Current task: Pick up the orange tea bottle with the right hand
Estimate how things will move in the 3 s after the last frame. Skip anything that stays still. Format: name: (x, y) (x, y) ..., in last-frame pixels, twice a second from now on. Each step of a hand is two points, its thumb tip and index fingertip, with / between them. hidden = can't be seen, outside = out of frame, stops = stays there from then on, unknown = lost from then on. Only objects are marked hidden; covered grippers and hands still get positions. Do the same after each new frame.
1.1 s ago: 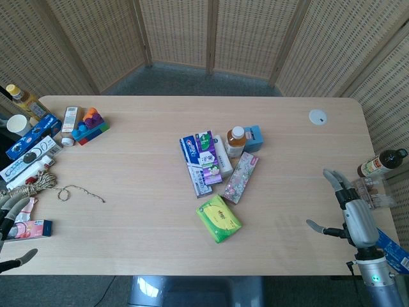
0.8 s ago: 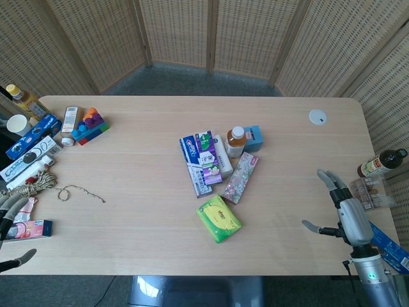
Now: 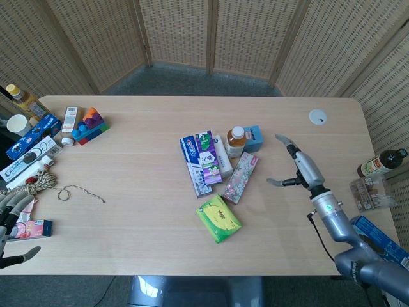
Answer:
orange tea bottle: (235, 143) (235, 143) (235, 143) (235, 144) (236, 148) (240, 149) (247, 139)
right hand: (267, 180)/(275, 135) (253, 160)/(261, 120) (239, 154)/(250, 115) (230, 151)/(241, 117) (231, 146)/(236, 127) (234, 140)/(241, 125) (244, 131)/(249, 113)

